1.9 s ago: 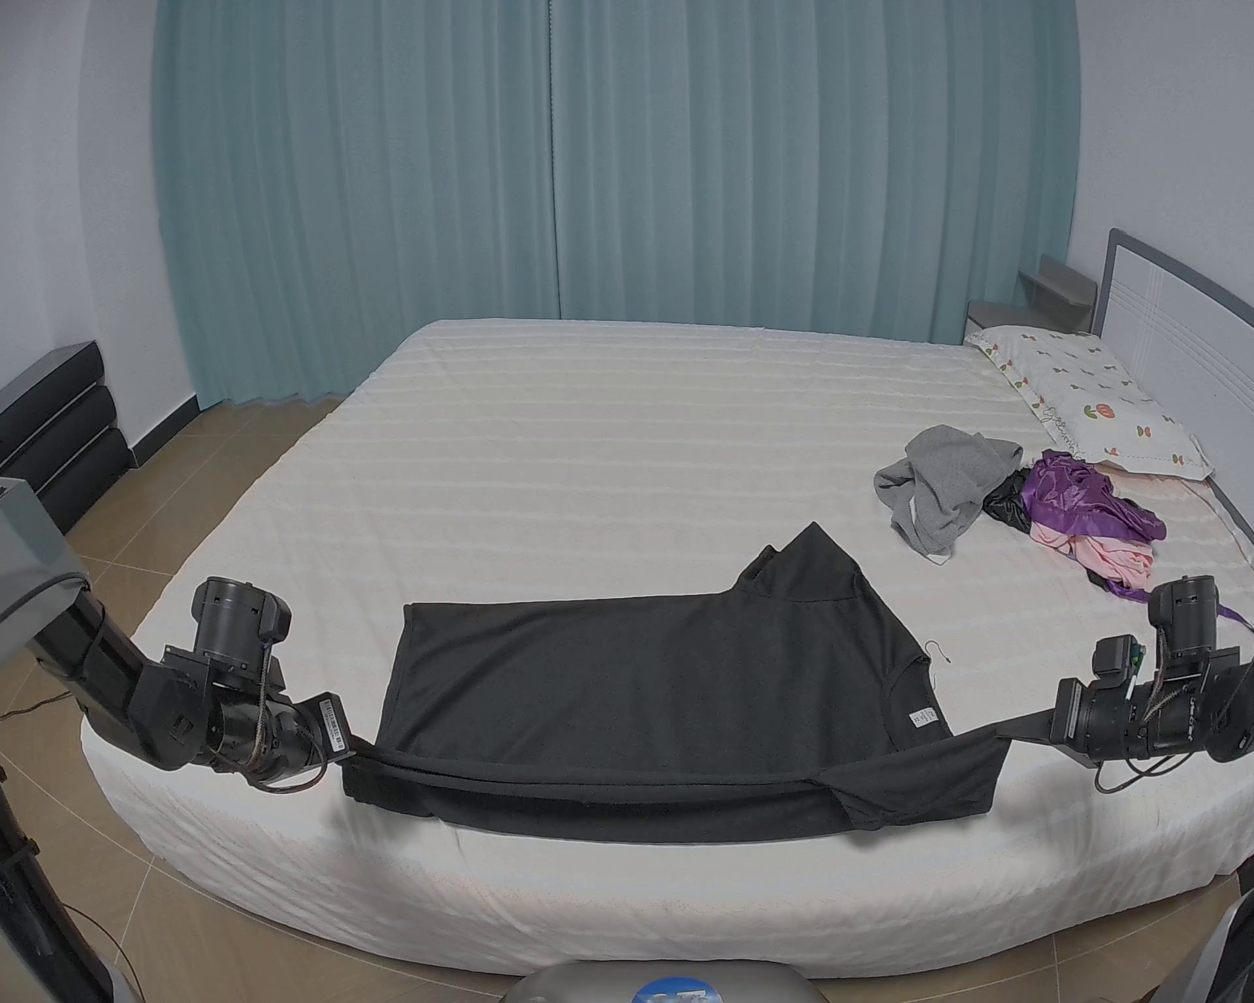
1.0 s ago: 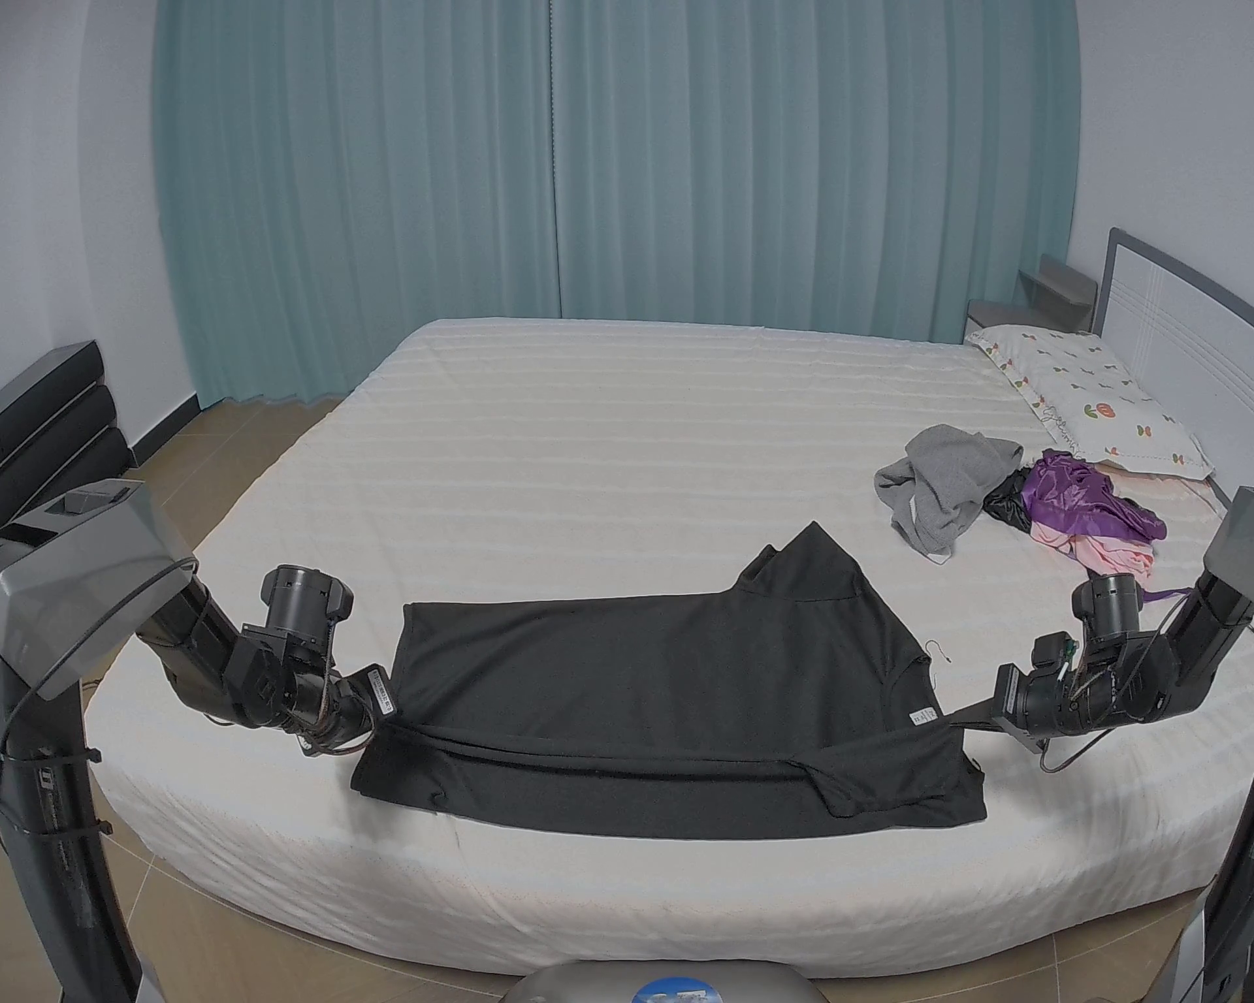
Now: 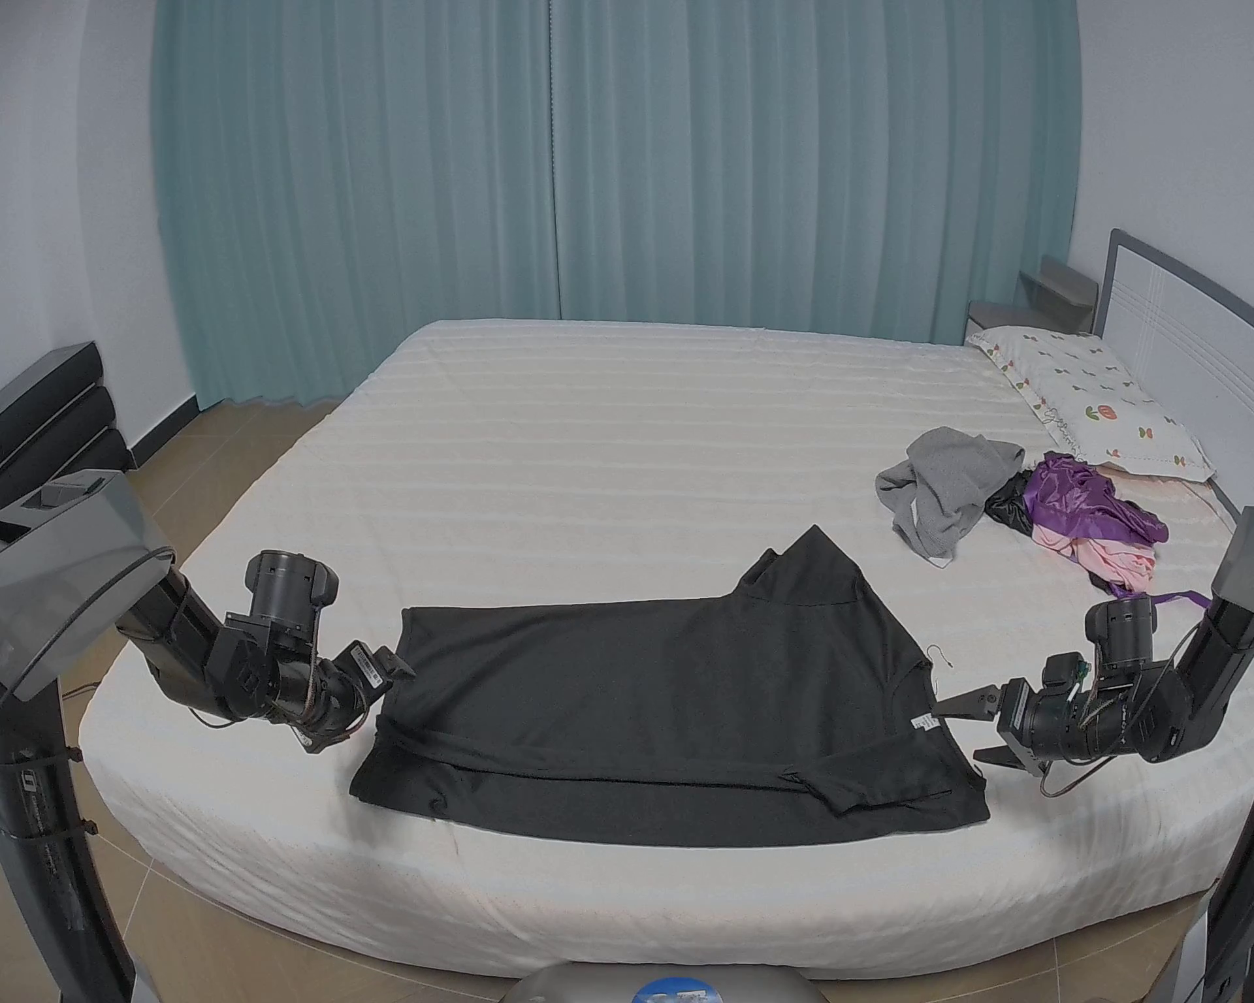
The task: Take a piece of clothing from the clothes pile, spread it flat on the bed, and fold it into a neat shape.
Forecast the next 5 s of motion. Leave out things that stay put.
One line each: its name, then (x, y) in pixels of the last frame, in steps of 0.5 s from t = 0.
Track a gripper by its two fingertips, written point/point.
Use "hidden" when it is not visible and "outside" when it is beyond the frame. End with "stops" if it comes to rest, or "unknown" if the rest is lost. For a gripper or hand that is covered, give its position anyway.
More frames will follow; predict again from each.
robot's left gripper: (348, 733)/(410, 678) (364, 766)/(431, 717) (390, 732)/(394, 729) (385, 709)/(388, 705) (385, 717)/(388, 714) (384, 719)/(387, 716) (386, 721)/(389, 718) (383, 720)/(387, 716) (364, 731)/(368, 728) (345, 751)/(350, 747) (324, 760)/(329, 757)
robot's right gripper: (935, 712)/(976, 753) (934, 729)/(976, 770) (934, 732)/(976, 773) (919, 709)/(962, 745) (896, 729)/(944, 758) (877, 741)/(933, 757) (875, 749)/(927, 759) (912, 756)/(916, 757) (941, 756)/(944, 757) (983, 749)/(985, 751) (1008, 754)/(1010, 755)

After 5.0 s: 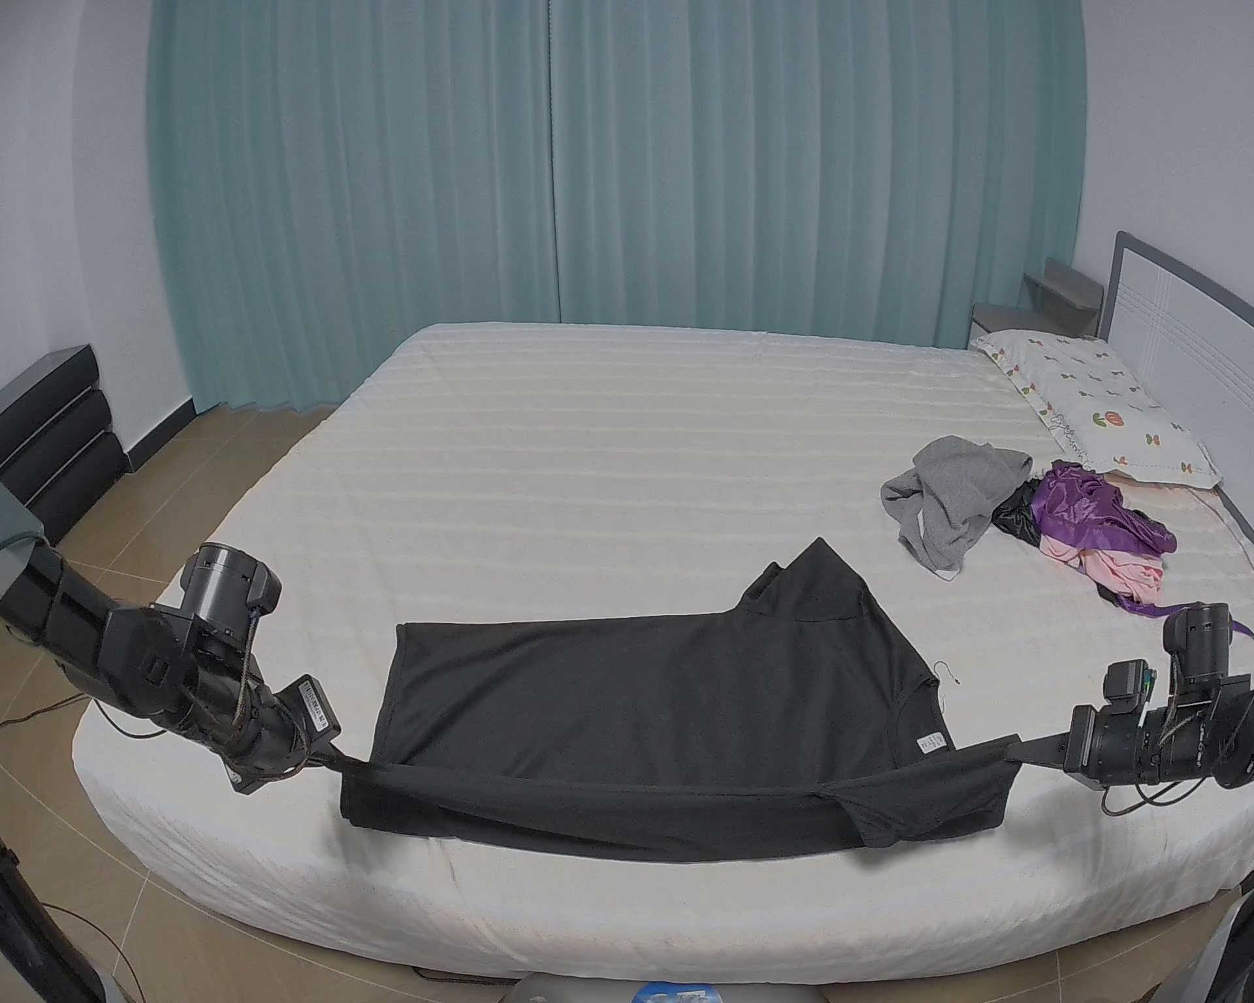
robot's left gripper: (324, 760)/(329, 757) (309, 798)/(314, 796) (313, 830)/(318, 828) (315, 832)/(320, 830) (342, 790)/(347, 787) (355, 759)/(360, 757) (362, 754)/(367, 752) (378, 743)/(383, 741) (353, 761)/(421, 721) (344, 772)/(408, 714) (344, 794)/(402, 729)
robot's right gripper: (1008, 754)/(1010, 755) (1019, 775)/(1021, 776) (1021, 813)/(1024, 814) (1024, 813)/(1027, 814) (1007, 769)/(1009, 769) (980, 738)/(982, 740) (965, 727)/(967, 728) (944, 724)/(947, 726) (904, 715)/(954, 744) (880, 737)/(931, 792) (854, 757)/(912, 811)

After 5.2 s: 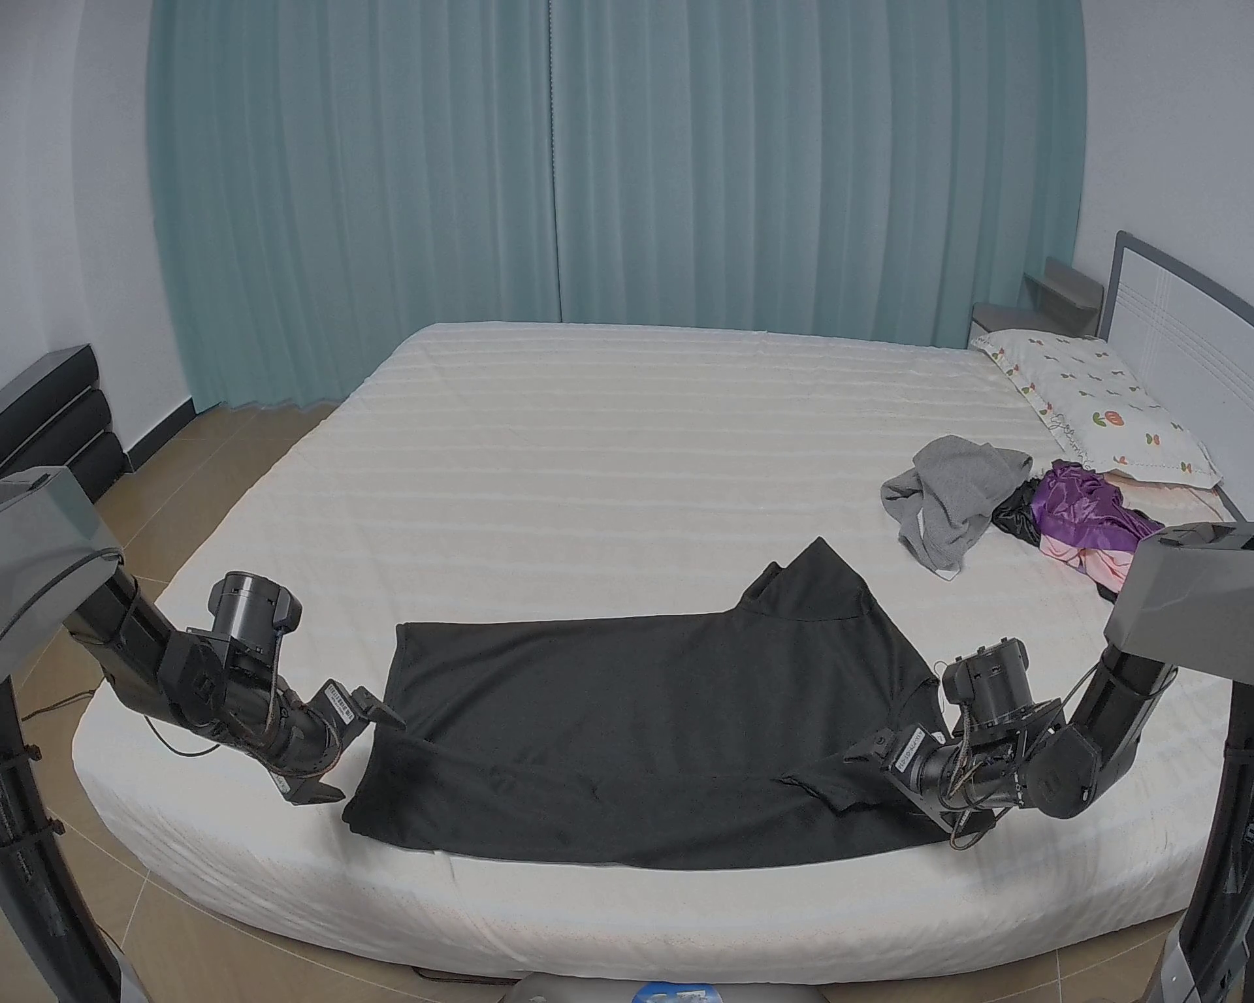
robot's left gripper: (343, 794)/(401, 730) (340, 793)/(398, 728) (341, 792)/(399, 727) (340, 793)/(398, 728) (340, 795)/(399, 730) (340, 795)/(398, 730) (340, 796)/(399, 731) (340, 795)/(399, 731) (340, 786)/(398, 720) (353, 778)/(417, 721) (377, 729)/(445, 685)
robot's right gripper: (851, 757)/(910, 809) (879, 784)/(882, 787) (888, 797)/(892, 800) (874, 805)/(930, 842) (888, 761)/(950, 804) (913, 790)/(917, 792) (934, 785)/(937, 788) (904, 754)/(970, 792) (895, 716)/(955, 759) (902, 715)/(956, 763) (903, 726)/(956, 772)

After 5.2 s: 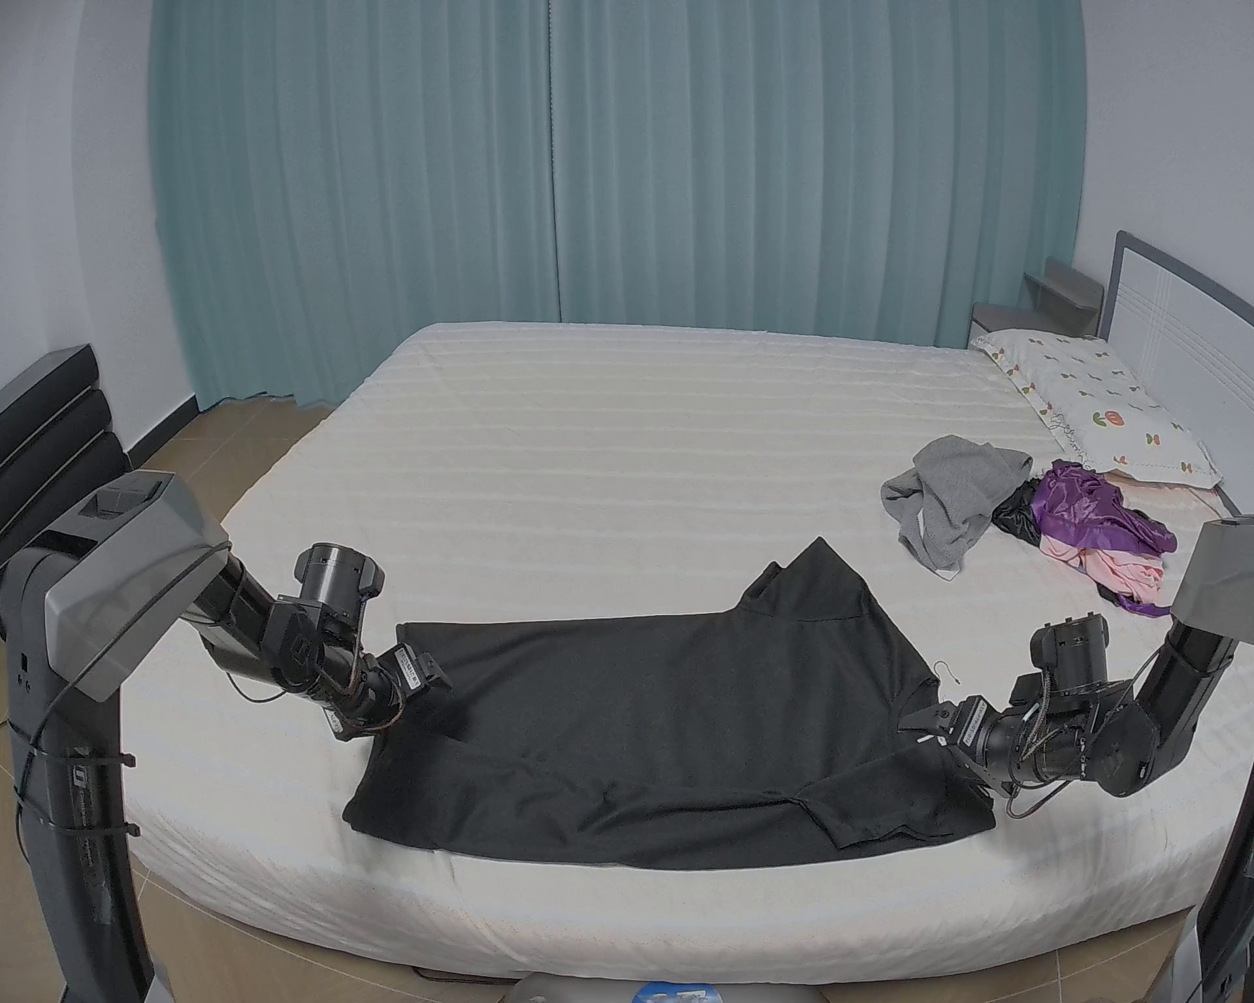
robot's left gripper: (380, 730)/(448, 689) (401, 742)/(405, 740) (381, 737)/(386, 735) (372, 736)/(377, 734) (372, 736)/(377, 734) (371, 739)/(376, 736) (351, 756)/(356, 754) (325, 782)/(331, 780) (298, 808)/(304, 807) (302, 819)/(307, 817) (328, 773)/(333, 771)
robot's right gripper: (904, 727)/(957, 773) (906, 728)/(960, 774) (906, 723)/(961, 751) (881, 728)/(937, 743) (888, 735)/(943, 745) (921, 751)/(924, 751) (957, 745)/(959, 746) (991, 748)/(993, 749) (1008, 765)/(1010, 766) (1010, 768)/(1012, 769) (994, 741)/(996, 742)

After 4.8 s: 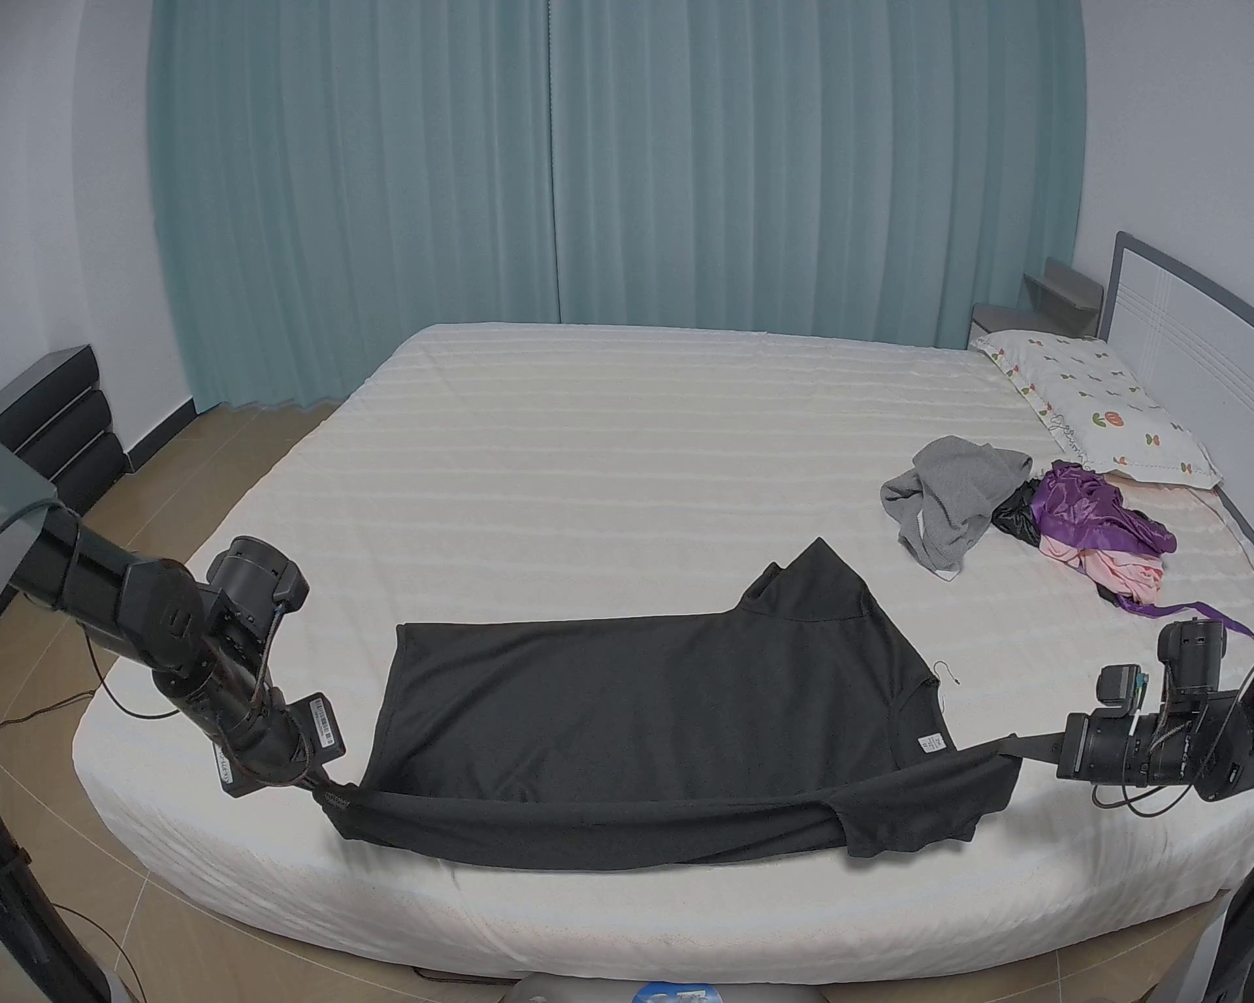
black T-shirt: (686, 731) (686, 729) (686, 727) (686, 727) (686, 727) (687, 725) (672, 731) (668, 738) stops
robot's left gripper: (318, 787)/(323, 785) (342, 764)/(348, 762) (360, 760)/(365, 758) (362, 764)/(382, 756) (333, 771)/(408, 733) (335, 770)/(404, 719) (335, 757)/(402, 701) (341, 739)/(407, 680) (350, 690)/(408, 636) (363, 654)/(417, 611) (393, 637)/(408, 625)
robot's right gripper: (1002, 747)/(1005, 748) (982, 736)/(984, 736) (953, 733)/(955, 734) (936, 739)/(941, 740) (915, 720)/(958, 743) (924, 695)/(960, 731) (921, 704)/(957, 740) (917, 709)/(954, 744) (911, 713)/(949, 748) (905, 713)/(943, 746) (900, 694)/(940, 727)

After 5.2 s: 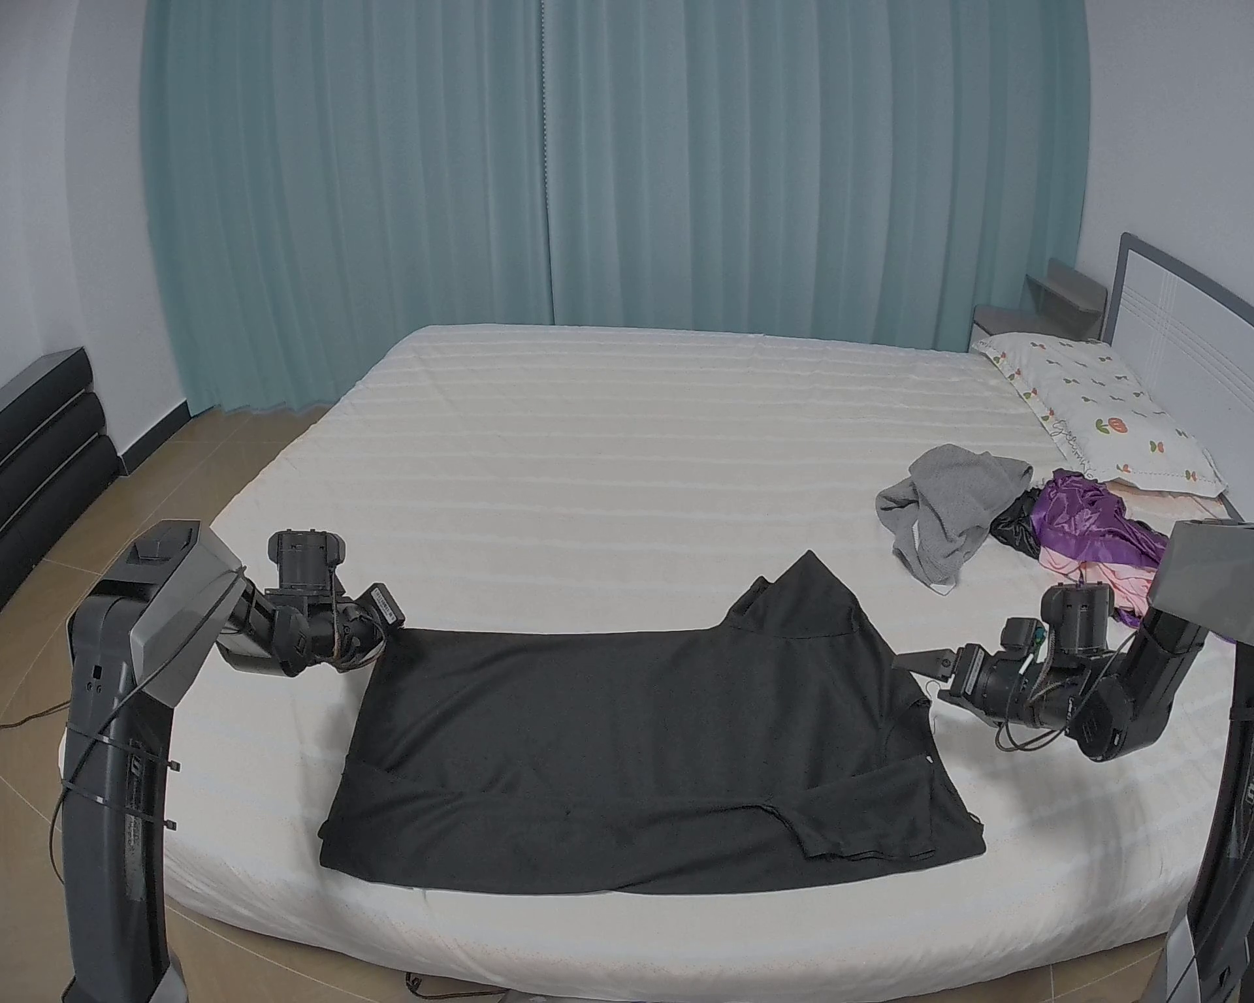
black T-shirt: (666, 746) (666, 746) (665, 745) (665, 744) (664, 742) (661, 738) (657, 734) (653, 744) (651, 761) (654, 778) (656, 788)
robot's left gripper: (396, 627)/(400, 624) (391, 628)/(395, 624) (387, 628)/(390, 625) (386, 623)/(389, 620) (381, 619)/(384, 616) (365, 603)/(368, 599) (363, 603)/(366, 599) (360, 622)/(364, 619) (353, 648)/(357, 645) (347, 694)/(351, 691) (347, 750)/(354, 746)
robot's right gripper: (896, 665)/(939, 697) (856, 592)/(908, 623) (825, 579)/(879, 608) (842, 599)/(850, 604) (861, 598)/(863, 600) (884, 564)/(886, 566) (886, 564)/(888, 566) (891, 599)/(894, 602) (901, 635)/(904, 637) (910, 681)/(913, 683) (919, 726)/(923, 727)

